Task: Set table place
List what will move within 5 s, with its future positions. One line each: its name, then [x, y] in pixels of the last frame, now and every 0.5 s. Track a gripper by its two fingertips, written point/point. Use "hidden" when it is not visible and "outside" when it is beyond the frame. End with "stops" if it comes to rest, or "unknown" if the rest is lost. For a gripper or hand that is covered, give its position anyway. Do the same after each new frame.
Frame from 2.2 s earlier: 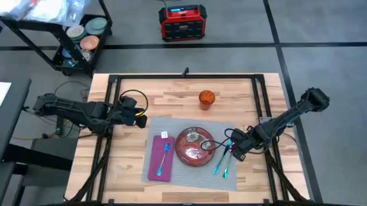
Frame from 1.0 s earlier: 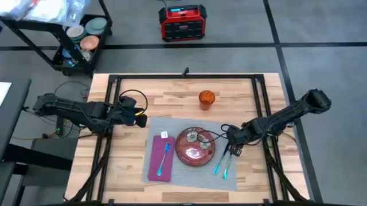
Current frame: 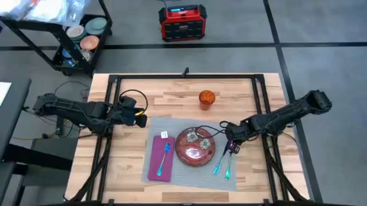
right gripper: [229, 149]/[231, 150] [226, 147]/[228, 148] [227, 146]/[229, 147] [228, 146]/[230, 146] [227, 144]/[229, 145] [224, 142]/[226, 143] [226, 143]/[227, 143] [230, 145]/[231, 145] stops

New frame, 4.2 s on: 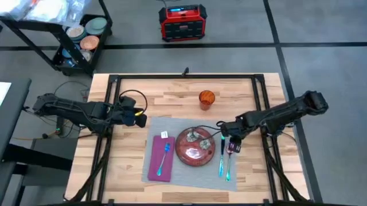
iridescent spoon: [229, 161] [229, 161] [229, 161] [229, 161] [229, 159] [229, 157] [229, 154] stops
right gripper: [231, 145]/[233, 145] [231, 145]/[233, 145] [230, 145]/[232, 145] [230, 144]/[232, 145] [230, 143]/[232, 143] [229, 141]/[232, 142] [229, 139]/[232, 140] [229, 138]/[232, 138] [233, 135]/[236, 136] [223, 120]/[225, 117] [210, 101]/[210, 94]

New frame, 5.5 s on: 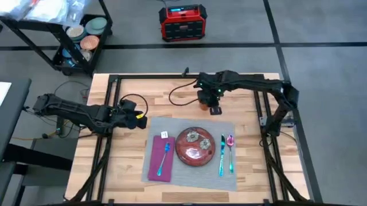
orange translucent cup: [205, 100] hidden [213, 85] [212, 85] [212, 86] [212, 92] [211, 100] [210, 107] [210, 112] [211, 114] [213, 114]
left gripper: [136, 127]/[136, 124] [136, 127]/[136, 124] [138, 129]/[139, 126] [140, 131]/[141, 128] [142, 133]/[143, 130] [144, 134]/[145, 130] [154, 122]/[155, 118] [175, 114]/[176, 109] [190, 115]/[191, 109] [193, 116]/[195, 109] [193, 116]/[195, 109]
right gripper: [208, 104]/[209, 97] [209, 100]/[209, 96] [218, 85]/[220, 82] [218, 82]/[220, 79] [218, 83]/[219, 79] [222, 84]/[223, 79] [224, 89]/[224, 84] [229, 88]/[230, 84] [234, 86]/[235, 83] stops

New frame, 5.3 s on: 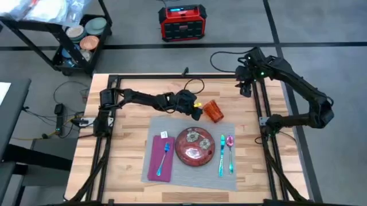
left gripper: [190, 116]/[193, 109] [202, 108]/[207, 104] [200, 104]/[204, 101] [202, 102]/[205, 97] [204, 100]/[209, 96] [205, 104]/[209, 101] [206, 107]/[210, 104] [209, 109]/[213, 106] [210, 111]/[212, 109] stops
right gripper: [235, 87]/[236, 84] [236, 89]/[237, 86] [237, 90]/[237, 87] [238, 92]/[239, 89] [239, 92]/[239, 89] [239, 93]/[240, 90] [240, 93]/[240, 91] [240, 94]/[240, 91] [228, 101]/[227, 95] [224, 108]/[223, 103] [221, 109]/[220, 105]

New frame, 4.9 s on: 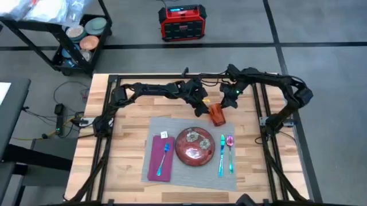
orange translucent cup: [217, 114] [216, 113] [217, 110] [218, 106] [217, 101] [211, 100] hidden hidden hidden [189, 104] [189, 104]
left gripper: [208, 114]/[210, 111] [206, 110]/[210, 107] [207, 108]/[210, 104] [210, 106]/[212, 103] [212, 104]/[213, 101] [205, 102]/[207, 100] [193, 104]/[196, 102] [192, 103]/[195, 101] [190, 103]/[194, 101] [177, 93]/[182, 90] [155, 77]/[159, 71]
right gripper: [221, 109]/[220, 105] [220, 108]/[219, 104] [221, 106]/[220, 102] [224, 103]/[222, 99] [229, 99]/[228, 95] [245, 94]/[245, 89] [248, 97]/[249, 93] [243, 94]/[244, 90] [238, 92]/[239, 87] [221, 94]/[221, 89] [197, 99]/[196, 95]

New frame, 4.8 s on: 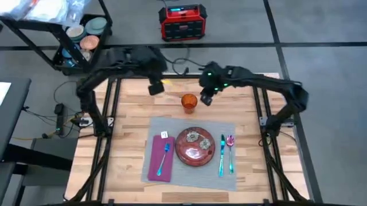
orange translucent cup: [189, 104] [189, 104] [195, 106] [208, 107] [222, 108] [228, 108] stops
left gripper: [159, 80]/[164, 74] [149, 72]/[152, 66] [148, 71]/[151, 66] [148, 71]/[151, 65] [149, 71]/[152, 65] [145, 73]/[147, 68] [137, 78]/[138, 74] [132, 83]/[132, 81] [135, 94]/[135, 92] [139, 105]/[139, 103] [142, 113]/[142, 112]
right gripper: [201, 99]/[200, 94] [191, 99]/[189, 96] [196, 103]/[193, 100] [208, 104]/[206, 102] [223, 104]/[221, 102] [232, 106]/[230, 103] [237, 108]/[236, 104] [240, 111]/[240, 106] [237, 116]/[237, 111] [234, 121]/[234, 116] [231, 125]/[231, 121]

